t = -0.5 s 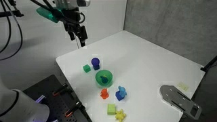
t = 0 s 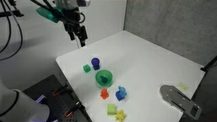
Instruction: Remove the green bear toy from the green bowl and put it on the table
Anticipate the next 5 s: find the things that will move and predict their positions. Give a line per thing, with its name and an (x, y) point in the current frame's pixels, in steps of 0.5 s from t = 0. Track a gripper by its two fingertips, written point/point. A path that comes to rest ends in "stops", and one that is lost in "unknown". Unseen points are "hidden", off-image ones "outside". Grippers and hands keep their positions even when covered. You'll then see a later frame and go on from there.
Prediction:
dark green bear toy: (104, 80) (104, 80) (104, 80) (104, 80) (104, 80) (104, 80) (104, 80) (104, 80) (104, 80) (105, 78) (106, 74)
gripper: (83, 47)/(74, 41) (84, 46)/(75, 40) (91, 45)/(82, 39) (97, 51)/(89, 45) (102, 59)/(94, 54) (104, 69)/(96, 63) (104, 77)/(97, 71) (107, 79)/(100, 74) (107, 80)/(100, 75) (105, 80)/(101, 77) (107, 76)/(103, 74)

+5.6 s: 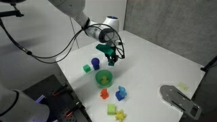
dark green bear toy: (111, 62) (118, 66) (120, 75) (120, 80) (121, 82) (122, 83) (124, 84) stops
gripper: (112, 63)/(109, 62) (119, 67)/(116, 65) (121, 76)/(118, 74) (120, 82)/(118, 80) (122, 83)/(117, 79) (124, 80)/(117, 74) (127, 70)/(119, 64) (128, 59)/(119, 54) (124, 48)/(114, 43) (118, 38)/(107, 33) (111, 30)/(100, 25)

